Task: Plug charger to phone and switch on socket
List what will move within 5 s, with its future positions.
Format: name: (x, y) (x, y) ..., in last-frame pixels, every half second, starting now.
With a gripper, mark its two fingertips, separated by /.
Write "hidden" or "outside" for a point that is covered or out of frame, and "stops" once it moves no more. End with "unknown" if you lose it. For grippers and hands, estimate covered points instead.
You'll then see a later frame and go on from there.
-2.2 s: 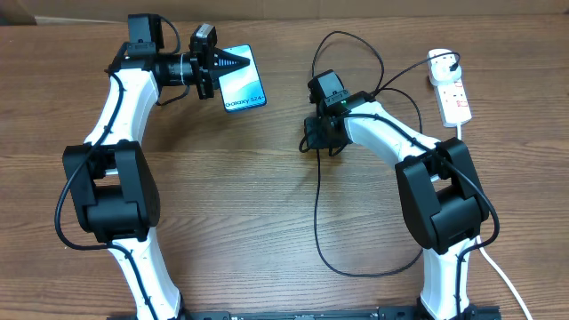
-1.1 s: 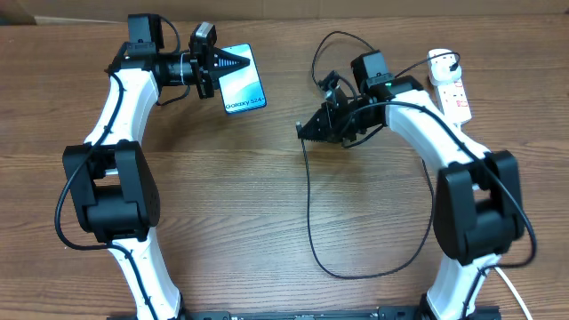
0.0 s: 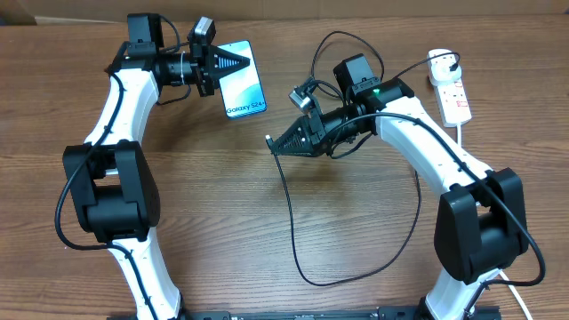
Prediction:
black charger cable plug: (270, 144) (265, 136) (261, 129) (260, 126) stops
robot's right gripper: (274, 151)/(274, 151) (268, 144)/(268, 144) (265, 135)/(265, 135) (264, 134)/(264, 134) (262, 131)/(262, 131) stops

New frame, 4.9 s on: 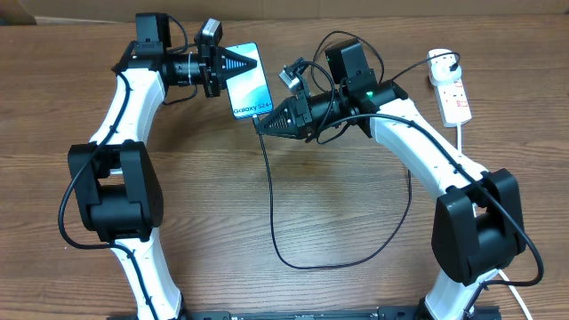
blue-screen Galaxy phone: (248, 80) (248, 80) (248, 80) (248, 80) (249, 81) (250, 84) (254, 101) (250, 123) (244, 125) (247, 128) (248, 133)
black charger cable plug: (257, 124) (257, 123) (256, 123) (256, 123) (257, 124) (259, 127) (264, 141) (256, 163) (245, 164) (251, 165) (254, 169)
robot's left gripper: (256, 66)/(256, 66) (256, 66)/(256, 66) (257, 66)/(257, 66) (257, 66)/(257, 66) (257, 66)/(257, 66) (257, 66)/(257, 66) (262, 84)/(262, 84) (253, 115)/(253, 115) (249, 112)/(249, 112) (247, 111)/(247, 111) (251, 122)/(251, 122)
robot's right gripper: (260, 129)/(260, 129) (259, 126)/(259, 126) (259, 124)/(259, 124) (258, 123)/(259, 124) (265, 118)/(269, 123) (290, 117)/(299, 123) (310, 124)/(322, 129) (320, 120)/(334, 124) (317, 124)/(333, 127) stops

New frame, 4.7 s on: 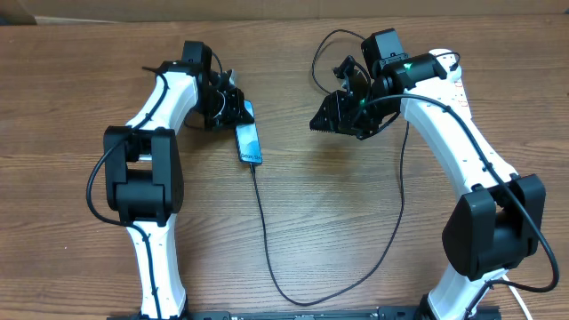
robot's left gripper: (250, 122)/(250, 122) (247, 123)/(249, 122) (240, 125)/(248, 122) (238, 128)/(250, 123) (232, 128)/(252, 121) (209, 99)/(235, 93) (181, 44)/(215, 37) (156, 57)/(202, 48) (132, 65)/(189, 54) (112, 70)/(173, 53) (112, 70)/(173, 53)
robot's right gripper: (314, 126)/(330, 129) (314, 126)/(331, 129) (314, 126)/(331, 129) (314, 127)/(331, 129) (314, 127)/(332, 130) (315, 127)/(332, 130) (354, 104)/(372, 108) (417, 105)/(442, 115) (442, 105)/(484, 127) (471, 90)/(515, 118) (477, 83)/(515, 113)

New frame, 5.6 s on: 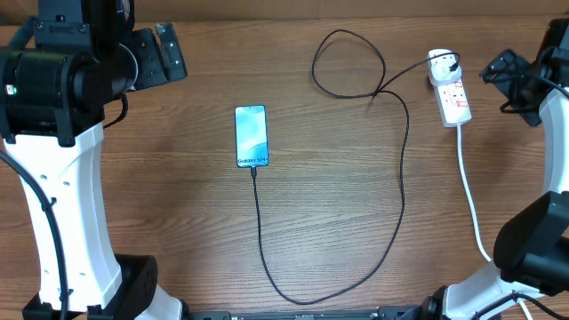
robot's right gripper: (490, 74)/(524, 105) (487, 70)/(517, 102) (478, 77)/(506, 108) (478, 75)/(504, 105) (464, 86)/(492, 114) (464, 83)/(491, 109) (464, 82)/(492, 108) (459, 85)/(486, 111) (460, 85)/(487, 111) (463, 84)/(490, 110) (466, 84)/(493, 110)

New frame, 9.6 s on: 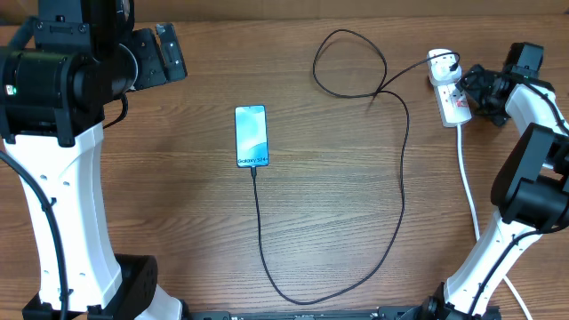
robot's right gripper: (463, 84)/(491, 109) (461, 83)/(488, 108) (461, 85)/(488, 110) (460, 84)/(488, 109) (459, 84)/(487, 109) (457, 88)/(485, 112) (474, 71)/(507, 99) (492, 106)/(541, 134) (487, 162)/(542, 190) (467, 124)/(528, 131) (425, 151)/(477, 146)

